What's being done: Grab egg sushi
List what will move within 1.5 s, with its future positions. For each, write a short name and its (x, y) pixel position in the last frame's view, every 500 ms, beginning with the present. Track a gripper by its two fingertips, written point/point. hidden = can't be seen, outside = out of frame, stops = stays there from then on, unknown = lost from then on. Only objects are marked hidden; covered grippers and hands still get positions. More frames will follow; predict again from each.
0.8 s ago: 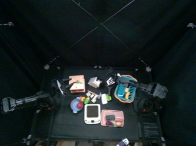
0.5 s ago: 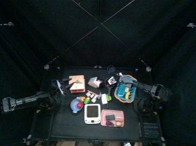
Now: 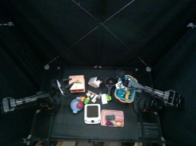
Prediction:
robot's right gripper: (113, 84)/(118, 81) (121, 88)/(127, 86) (122, 89)/(128, 88) (124, 90)/(130, 89)

